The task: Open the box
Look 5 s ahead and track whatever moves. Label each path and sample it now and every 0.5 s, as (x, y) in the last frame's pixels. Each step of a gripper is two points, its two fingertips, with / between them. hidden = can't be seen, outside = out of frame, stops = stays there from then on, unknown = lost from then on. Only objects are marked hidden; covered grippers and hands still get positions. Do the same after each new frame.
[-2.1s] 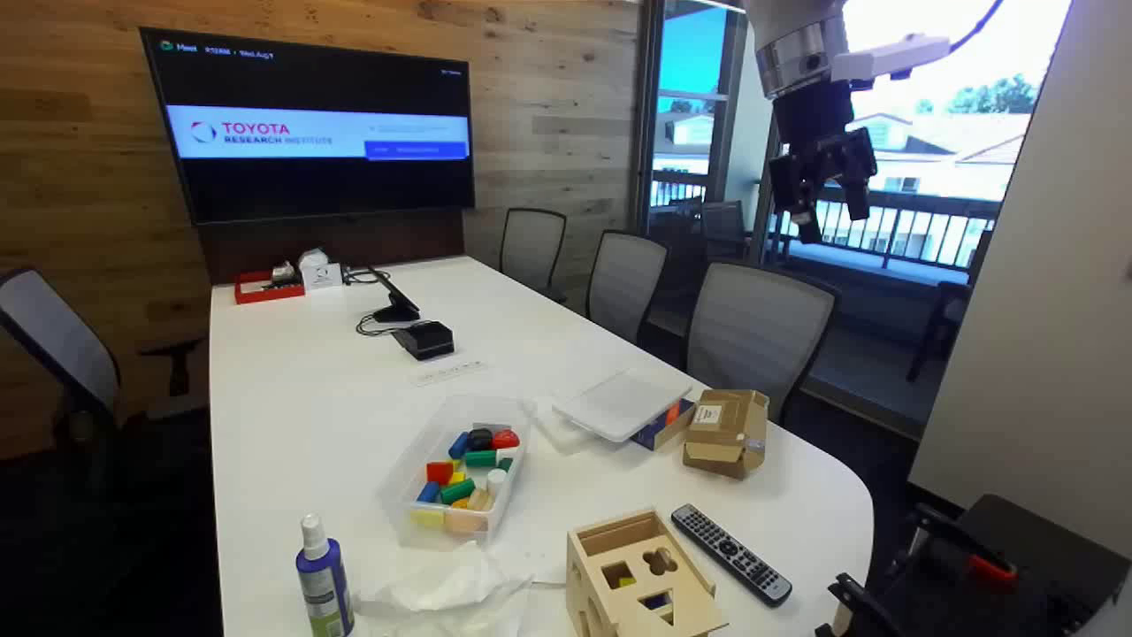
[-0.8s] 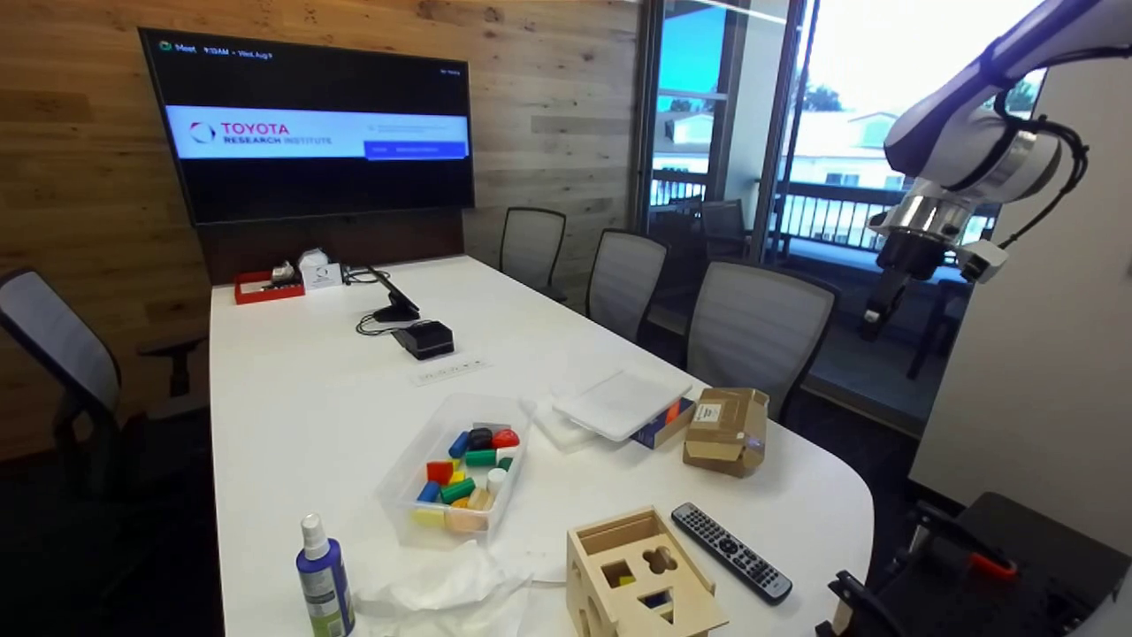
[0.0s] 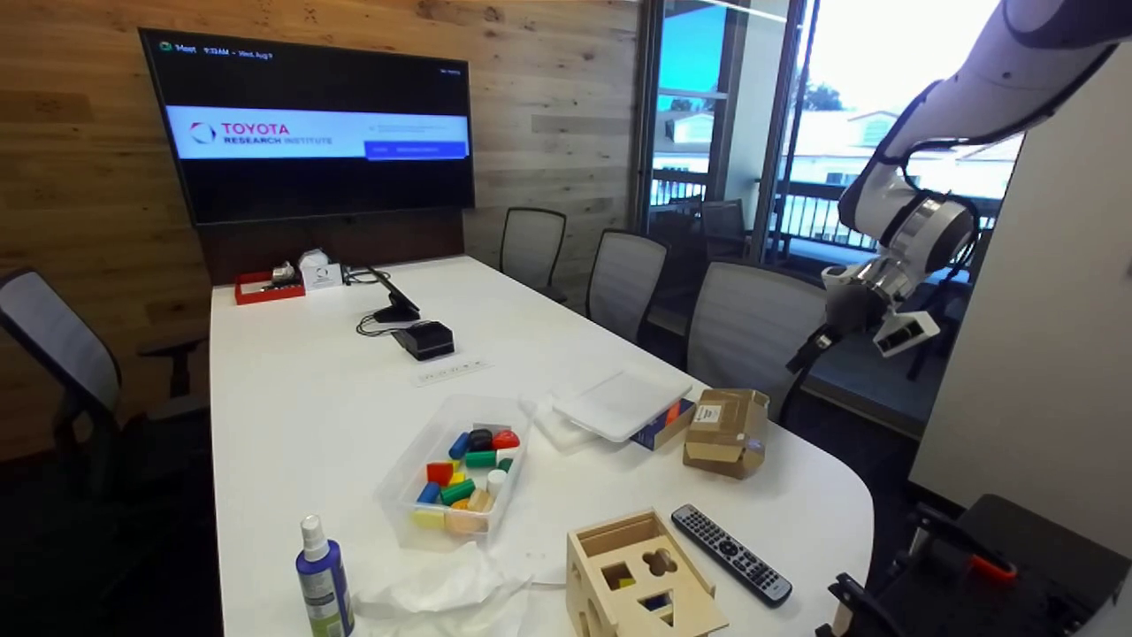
gripper: (792, 370)/(809, 360) (784, 404)/(793, 393) (781, 404)/(779, 390) (775, 409)/(763, 393) (776, 419)/(759, 402) (774, 421)/(755, 403) (768, 423)/(747, 405) (768, 429)/(746, 409) (769, 435)/(746, 415) (758, 435)/(743, 421) (752, 428)/(747, 424)

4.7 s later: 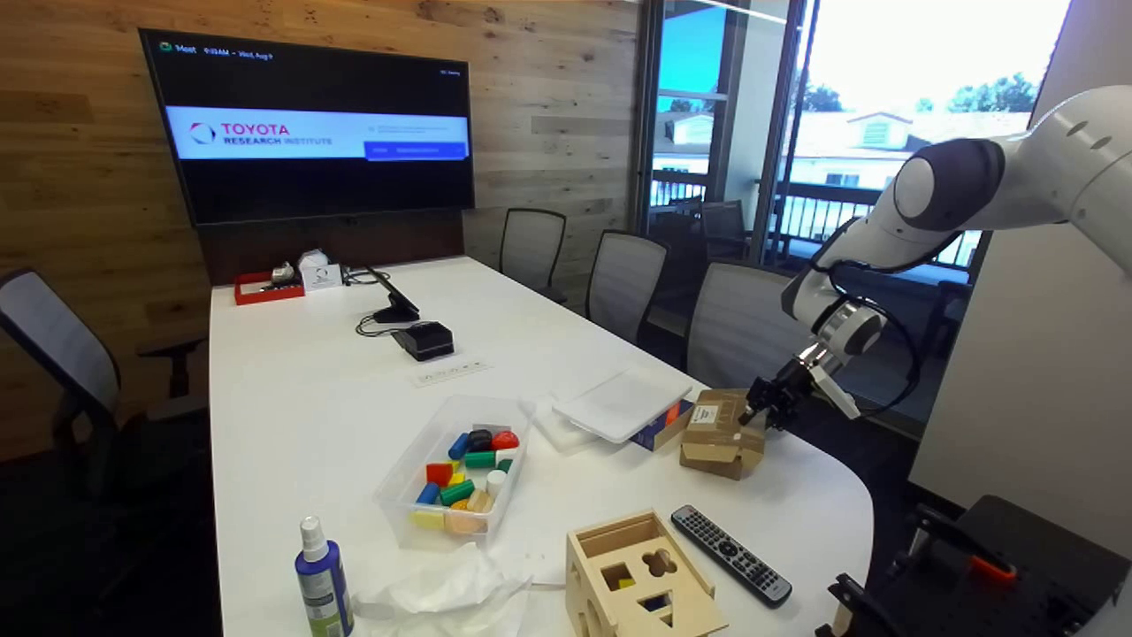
brown cardboard box: (723, 434) (727, 429) (724, 428) (724, 435) (736, 463) (730, 472) (712, 475) (704, 481) stops
translucent plastic lid: (621, 403) (621, 403) (612, 402) (603, 402) stops
blue and orange carton: (651, 419) (651, 419) (643, 422) (635, 425) (626, 427) stops
gripper: (755, 434)/(744, 424) (750, 419)/(746, 416) (737, 396)/(734, 395) (729, 403)/(725, 403) (733, 437)/(729, 439) (712, 465)/(708, 467) (690, 492)/(688, 493) (677, 506)/(675, 508) stops

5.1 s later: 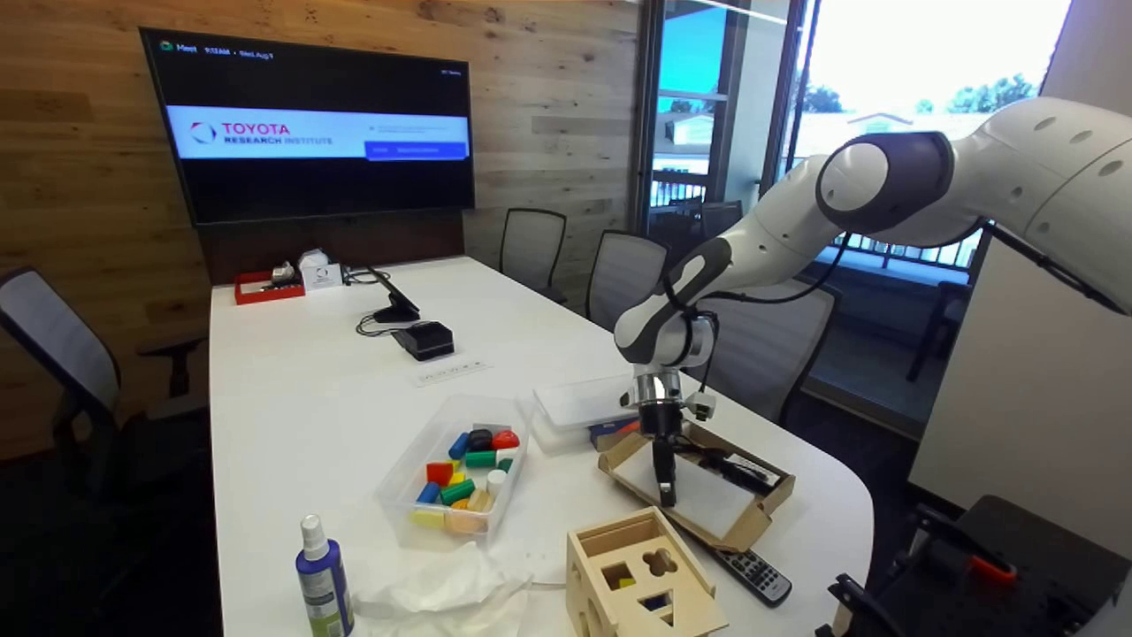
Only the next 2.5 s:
gripper: (670, 506)/(669, 508) (658, 482)/(661, 483) (668, 455)/(675, 455) (687, 419)/(695, 424) (703, 391)/(703, 405) (734, 373)/(725, 388)

